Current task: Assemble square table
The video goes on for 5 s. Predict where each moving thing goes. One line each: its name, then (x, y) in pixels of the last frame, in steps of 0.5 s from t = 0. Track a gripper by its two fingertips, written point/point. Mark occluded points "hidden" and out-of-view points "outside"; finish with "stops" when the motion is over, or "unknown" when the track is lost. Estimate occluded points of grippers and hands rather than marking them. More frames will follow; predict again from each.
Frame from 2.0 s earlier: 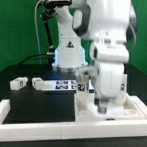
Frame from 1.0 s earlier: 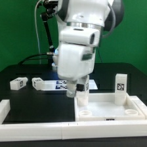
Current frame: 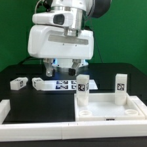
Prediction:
white tagged table leg: (38, 84) (38, 84) (38, 84) (38, 84) (38, 84) (38, 84) (38, 84) (38, 84) (38, 84) (39, 84) (43, 76)
gripper: (52, 77)/(70, 76) (32, 74)/(49, 72) (32, 76)/(49, 73) (39, 80)/(56, 76) (38, 80)/(54, 75) (33, 78)/(50, 74) (30, 81)/(47, 79) (31, 83)/(47, 80) (34, 82)/(44, 81) (36, 82)/(43, 81) (40, 70)/(48, 69)

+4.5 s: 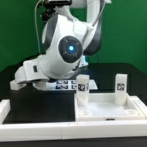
white tagged table leg: (39, 84) (43, 76) (48, 69) (54, 61) (65, 54) (80, 50) (114, 55) (111, 58) (115, 66) (120, 73) (124, 79)
gripper: (36, 82)/(43, 81) (40, 70)/(48, 69) (42, 65)/(50, 64) (50, 53)/(59, 53) (52, 35)/(62, 36) (73, 39)/(84, 40) (105, 47)/(117, 47) (104, 51)/(115, 50) (115, 54)/(127, 53) (113, 60)/(124, 59) (114, 70)/(126, 69)

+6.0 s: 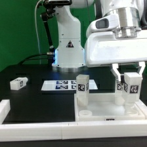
white tagged table leg: (132, 90) (133, 92) (133, 94) (132, 96) (131, 101) stops
gripper: (125, 83)/(136, 82) (126, 86)/(138, 85) (125, 87)/(137, 86) (125, 88)/(136, 88) (120, 89)/(140, 88) (117, 90)/(143, 88) (117, 90)/(143, 88) (120, 87)/(146, 84) (119, 90)/(146, 86) (114, 93)/(142, 89) (114, 94)/(143, 91)

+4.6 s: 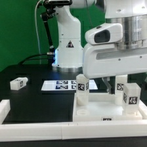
white tagged table leg: (131, 101) (131, 101) (133, 101) (135, 102) stops
white square tabletop with legs: (106, 107) (106, 107) (108, 108) (109, 109) stops
gripper: (115, 93)/(143, 90) (116, 93)/(141, 92) (123, 92)/(136, 93) (129, 92)/(137, 95) (132, 92)/(136, 95) (131, 89)/outside (126, 91)/outside (128, 94)/outside (132, 94)/(145, 96) (137, 94)/(143, 97) (139, 94)/(144, 99)

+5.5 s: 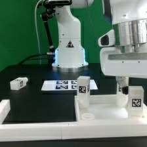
gripper: (129, 95)/outside (119, 98)/outside (127, 98)/(140, 98) (130, 97)/(138, 99) (137, 97)/(137, 100) (130, 95)/(146, 100) (121, 98)/outside (125, 98)/(141, 99) (128, 98)/(137, 100) (136, 97)/(136, 101) (137, 97)/(135, 100)

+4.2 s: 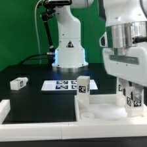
white tagged table leg: (135, 103) (135, 103) (135, 103) (136, 104) (136, 104) (135, 104) (133, 103) (135, 104) (130, 104) stops
white square tabletop with legs: (110, 109) (110, 109) (110, 109) (110, 109) (110, 109) (110, 109) (108, 109) (109, 107) (105, 108) stops
gripper: (130, 97)/(136, 100) (138, 97)/(135, 100) (136, 96)/(136, 101) (128, 94)/(146, 101) (125, 96)/outside (131, 97)/(143, 99) (129, 96)/(137, 99) (136, 95)/(136, 100) (134, 95)/(132, 101) (128, 84)/(125, 92) (114, 73)/(112, 78)

